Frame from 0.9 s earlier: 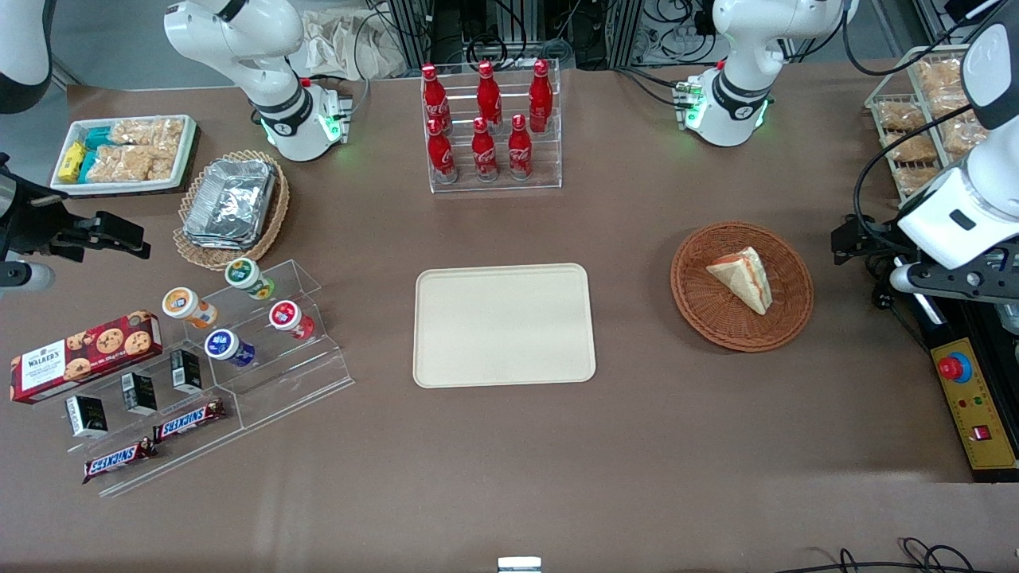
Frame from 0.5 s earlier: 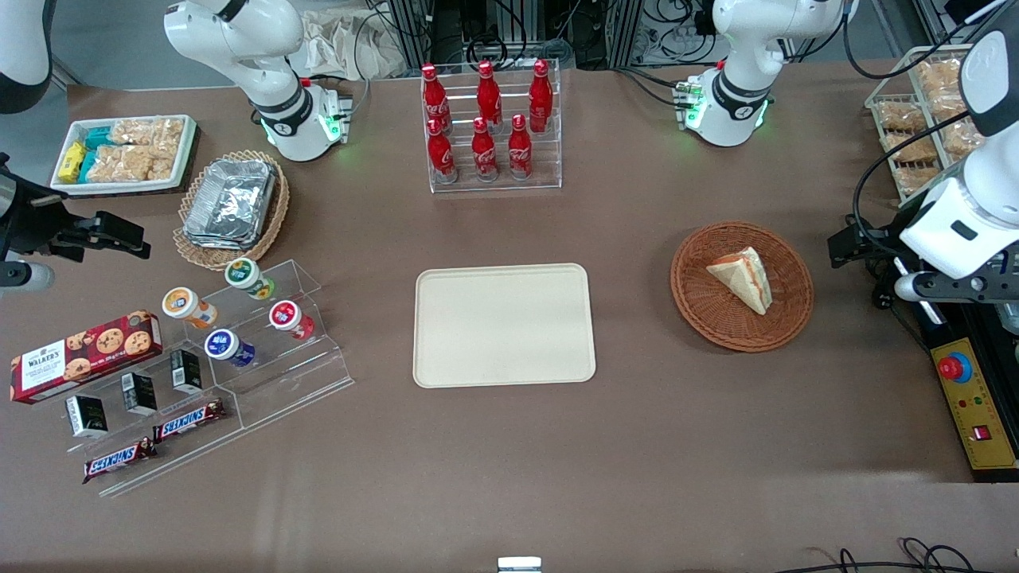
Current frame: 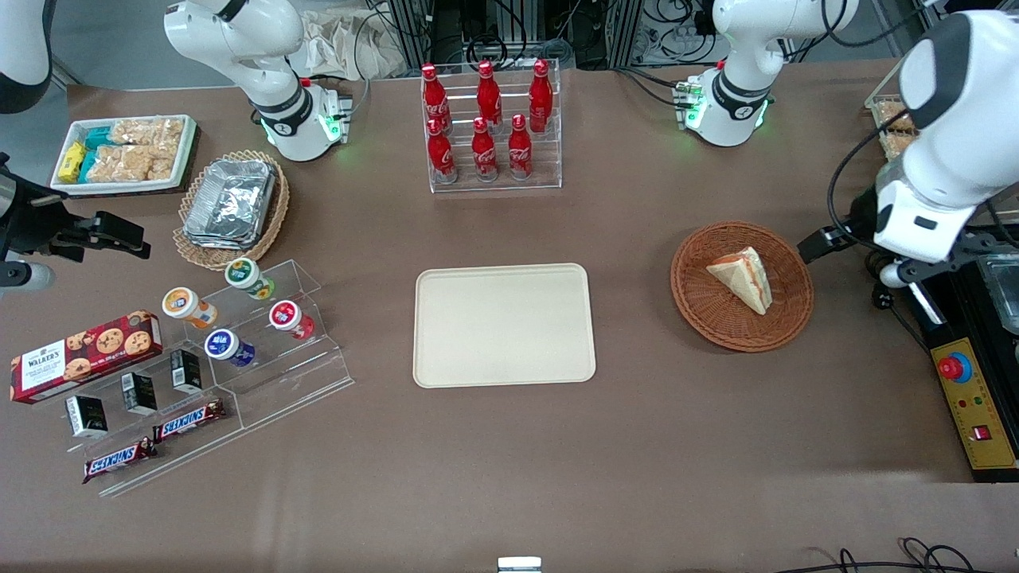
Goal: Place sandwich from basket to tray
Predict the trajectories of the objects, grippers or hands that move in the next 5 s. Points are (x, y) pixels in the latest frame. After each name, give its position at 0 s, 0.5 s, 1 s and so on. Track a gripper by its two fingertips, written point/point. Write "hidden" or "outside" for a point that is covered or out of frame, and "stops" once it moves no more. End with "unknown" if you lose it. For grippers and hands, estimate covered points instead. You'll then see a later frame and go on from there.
wrapped triangular sandwich: (744, 279) (744, 279) (744, 279) (746, 277) (760, 272) (774, 267) (766, 257) (697, 249) (645, 278) (594, 307) (569, 316)
gripper: (804, 261)/(855, 240) (774, 259)/(813, 235) (745, 272)/(776, 247) (726, 277)/(755, 252) (724, 282)/(741, 266) (738, 281)/(747, 274) (765, 232)/(778, 227) (664, 213)/(679, 212) (576, 259)/(588, 258) (561, 293)/(572, 292) (560, 299)/(571, 299)

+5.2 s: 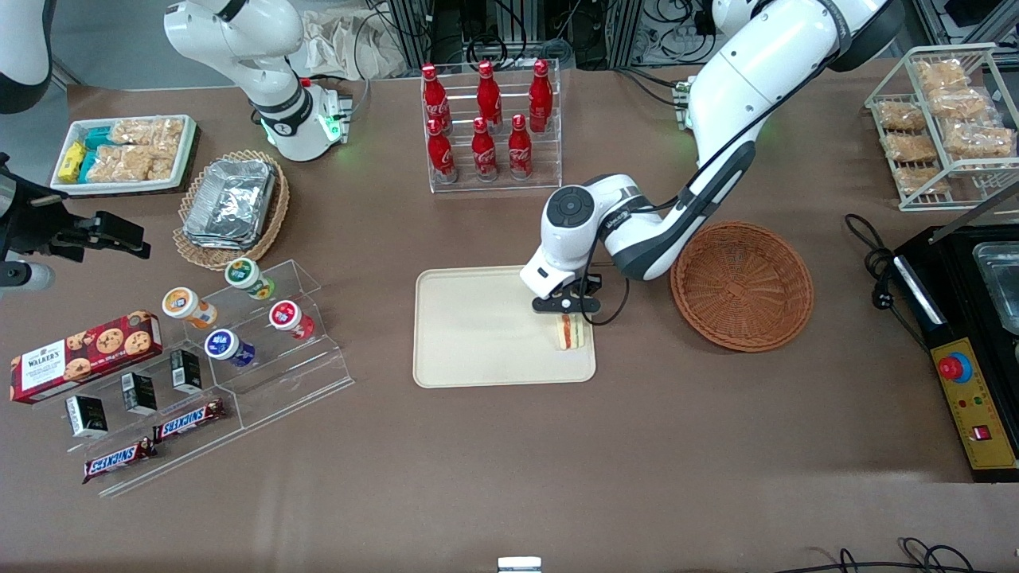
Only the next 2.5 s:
gripper: (559, 300)/(569, 300) (550, 302)/(577, 302) (560, 297)/(605, 292) (605, 272)/(656, 256) (729, 231)/(788, 223) (834, 216)/(897, 220)

